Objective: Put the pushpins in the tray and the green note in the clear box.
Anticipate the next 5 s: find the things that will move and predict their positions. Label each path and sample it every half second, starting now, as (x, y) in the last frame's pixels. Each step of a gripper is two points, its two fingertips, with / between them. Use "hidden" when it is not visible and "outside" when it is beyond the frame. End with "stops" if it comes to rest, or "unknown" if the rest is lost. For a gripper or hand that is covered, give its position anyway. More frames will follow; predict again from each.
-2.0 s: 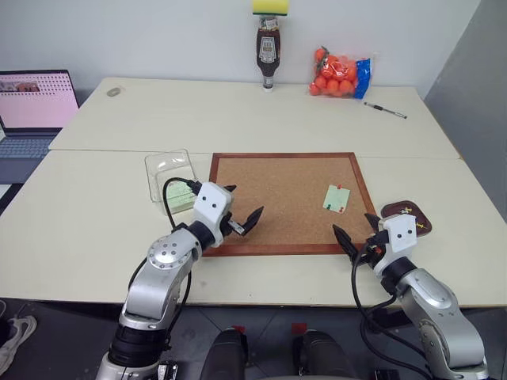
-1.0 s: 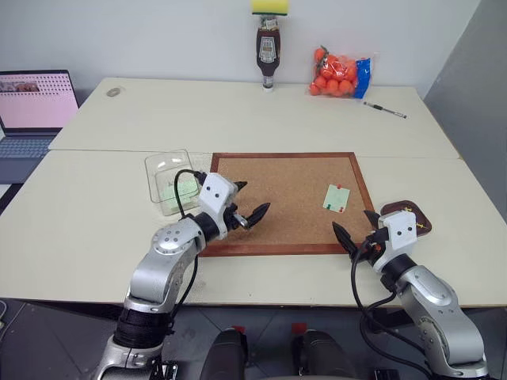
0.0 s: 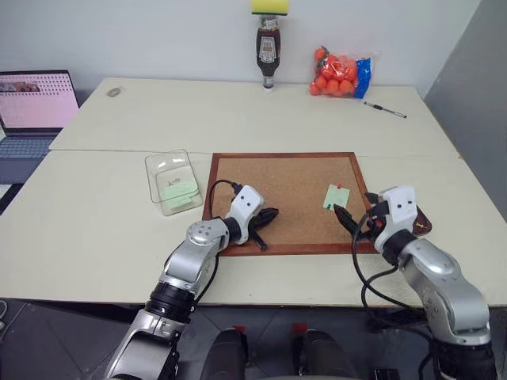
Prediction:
red pushpin: (339, 187) hidden hidden hidden hidden hidden hidden hidden (402, 226) hidden hidden
left gripper: (278, 209)/(279, 211) (281, 211)/(282, 213) (282, 212)/(282, 214) (283, 212)/(283, 214) (283, 212)/(283, 215) (283, 213)/(283, 215) stops
right gripper: (334, 204)/(364, 193) (329, 186)/(356, 179) (331, 183)/(350, 178) (335, 184)/(345, 181) (338, 183)/(341, 182) (337, 173)/(341, 171) (388, 188)/(391, 186) (402, 219)/(405, 217) (398, 225)/(408, 217) (380, 202)/(402, 199) (365, 204)/(379, 201)

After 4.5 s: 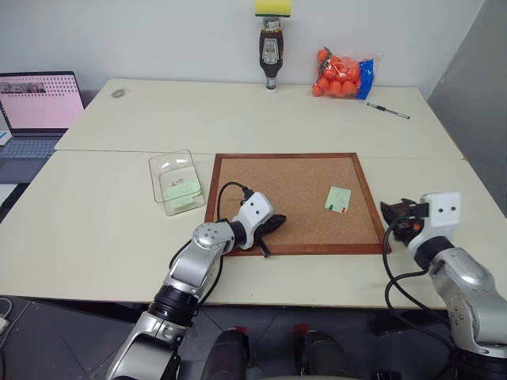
red pushpin: (343, 210) hidden hidden hidden hidden hidden hidden hidden hidden (409, 222) (409, 222)
right gripper: (380, 202)/(402, 199) (365, 204)/(379, 201) (349, 206)/(357, 204) (340, 205)/(343, 203) (348, 195)/(351, 193) (373, 199)/(376, 197) (399, 218)/(402, 216) (401, 226)/(410, 215) (358, 207)/(381, 201) (325, 209)/(343, 201) (327, 205)/(333, 202)

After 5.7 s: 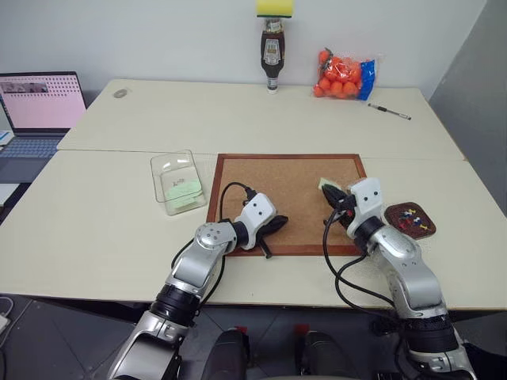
green paper note: (329, 188) (327, 184) (326, 184) (323, 186) (314, 190) (304, 194) (299, 196) (303, 198) (310, 193) (316, 196) (309, 196)
left gripper: (288, 217)/(288, 219) (289, 216)/(290, 220) (288, 209)/(298, 218) (286, 190)/(304, 209) (290, 172)/(303, 204) (304, 174)/(309, 205) (309, 191)/(310, 205) (309, 205)/(309, 206) (311, 205)/(312, 206) (312, 200)/(313, 203) (302, 196)/(302, 199)
right gripper: (322, 186)/(324, 184) (319, 185)/(322, 182) (317, 186)/(320, 184) (315, 187)/(317, 185) (307, 192)/(309, 189) (299, 196)/(302, 193) (298, 194)/(301, 191) (303, 186)/(305, 183) (311, 174)/(314, 172) (318, 167)/(321, 164) (357, 174)/(359, 172)

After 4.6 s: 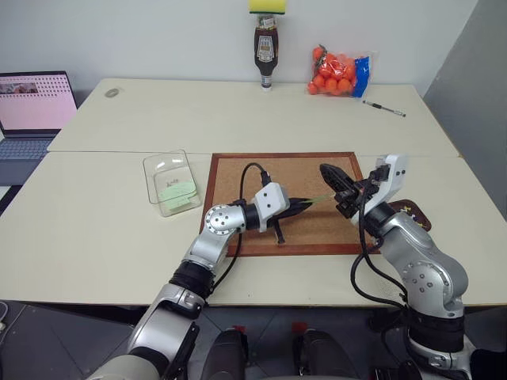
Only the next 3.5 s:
green paper note: (317, 199) (307, 196) (309, 196) (311, 196) (267, 178) (193, 150) (154, 158) (157, 171)
left gripper: (312, 199)/(313, 203) (299, 195)/(299, 198) (301, 194)/(301, 198) (303, 194)/(303, 198) (261, 180)/(261, 183) (189, 158)/(191, 159) (152, 167)/(154, 169) (151, 172)/(157, 176)
right gripper: (319, 166)/(322, 164) (366, 177)/(368, 174) (378, 194)/(383, 189) (389, 211)/(398, 203) (354, 206)/(365, 194) (288, 187)/(301, 169) (258, 187)/(269, 169) (255, 190)/(265, 171)

